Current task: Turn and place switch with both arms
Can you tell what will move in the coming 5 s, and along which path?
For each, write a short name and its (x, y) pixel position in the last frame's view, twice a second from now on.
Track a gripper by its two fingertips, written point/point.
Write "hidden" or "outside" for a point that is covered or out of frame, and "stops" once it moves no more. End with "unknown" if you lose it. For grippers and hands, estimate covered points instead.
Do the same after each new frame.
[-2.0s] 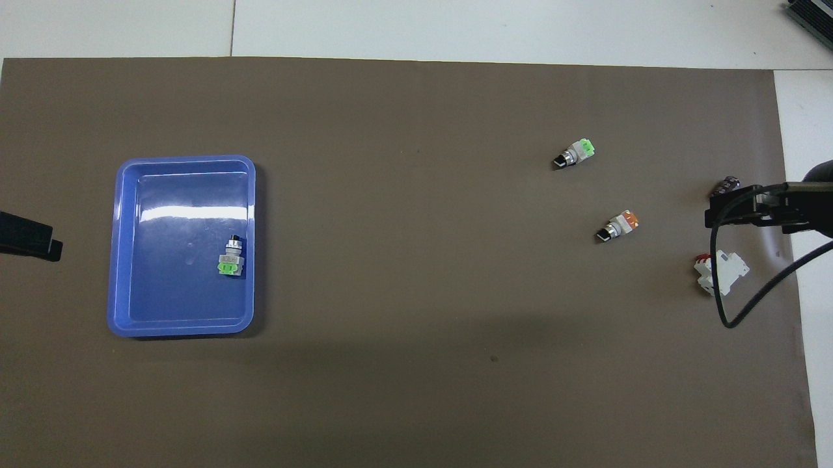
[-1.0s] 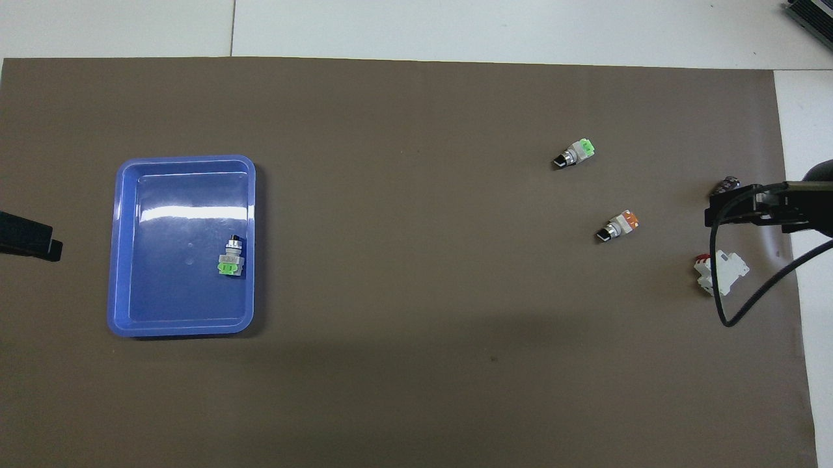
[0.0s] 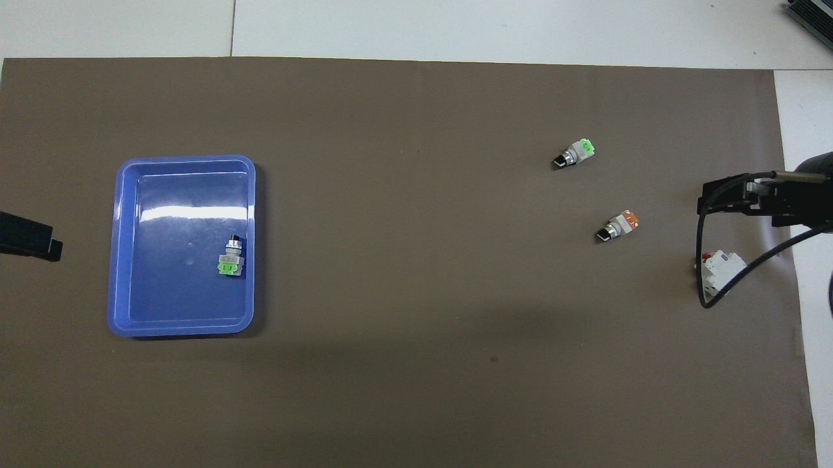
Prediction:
white and orange rotary switch: (618, 226) (618, 226) (618, 226) (618, 226) (618, 226) (618, 226) (618, 226) (614, 225) (601, 218) (539, 206) (493, 198)
robot's left gripper: (53, 250)/outside (53, 250)/outside (53, 250)/outside (53, 250)/outside (53, 250)/outside (53, 250)/outside (53, 250)/outside (53, 250)/outside (53, 250)/outside (56, 258)/outside (114, 273)/(38, 273)
robot's right gripper: (771, 214)/(702, 201) (745, 211)/(682, 189) (735, 213)/(676, 186) (673, 196)/(629, 165) (634, 223)/(601, 188) (648, 237)/(620, 200) (629, 239)/(608, 207) (612, 233)/(603, 216) (598, 230)/(588, 208) (524, 224)/(516, 196) (466, 228)/(457, 195)

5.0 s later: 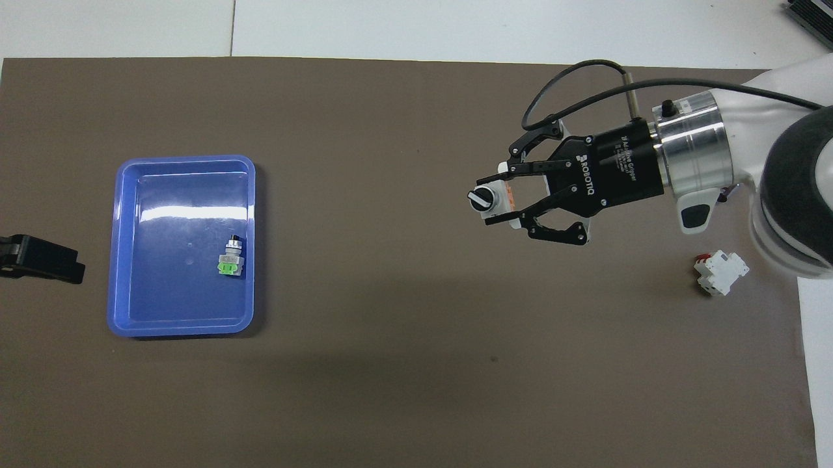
white and orange rotary switch: (492, 198) (421, 219) (362, 236) (355, 243) (354, 246) (358, 244) (359, 243) (357, 247) (348, 261) stops
robot's left gripper: (117, 273)/(41, 273) (220, 264)/(160, 290) (281, 244)/(228, 296) (322, 191)/(288, 264) (337, 229)/(327, 254) (333, 240)/(329, 250) (332, 242)/(329, 250) (329, 254)/(323, 258) (322, 267)/(316, 266) stops
robot's right gripper: (465, 228)/(456, 195) (391, 244)/(384, 210) (361, 257)/(354, 223) (357, 263)/(349, 230) (354, 266)/(346, 232) (356, 263)/(349, 229) (356, 264)/(349, 230) (353, 271)/(345, 238) (347, 281)/(339, 249) stops

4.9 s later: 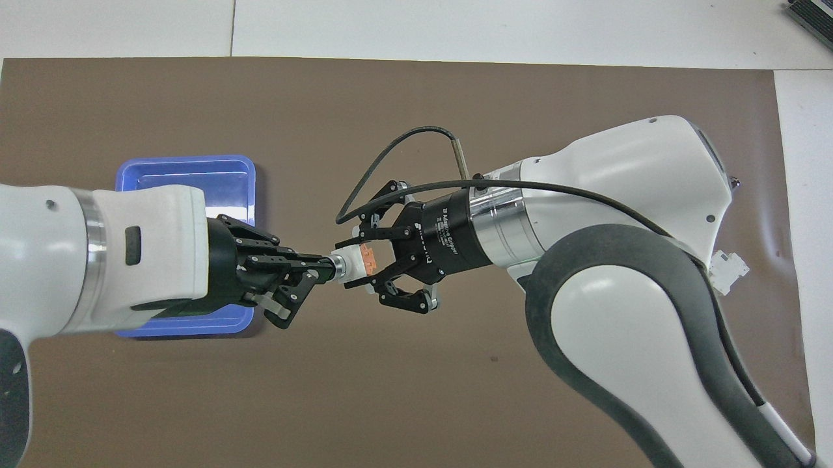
white and orange rotary switch: (348, 263) (348, 263) (342, 263) (312, 263) (255, 273) (205, 273) (195, 271) (200, 272) stops
robot's left gripper: (322, 270)/(317, 265) (322, 271)/(317, 265) (321, 271)/(317, 265) (294, 271)/(290, 265) (232, 274)/(228, 269) (178, 275)/(174, 270) (177, 271)/(174, 267) (191, 272)/(187, 266) (196, 285)/(167, 251) (168, 270)/(120, 248) (113, 231)/(49, 215)
robot's right gripper: (348, 282)/(340, 250) (348, 282)/(340, 250) (348, 282)/(340, 250) (384, 305)/(361, 230) (450, 291)/(412, 228) (562, 230)/(512, 190) (672, 190)/(607, 179) (713, 200)/(643, 195) (732, 213)/(659, 207) (759, 223)/(685, 214) (763, 223)/(689, 214)

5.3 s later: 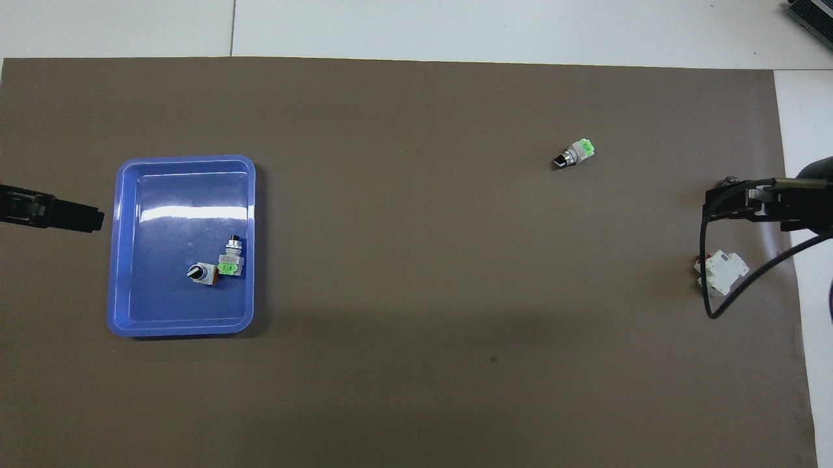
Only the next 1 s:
robot's left gripper: (94, 218)/(22, 205) (80, 226)/(3, 216) (69, 229)/outside

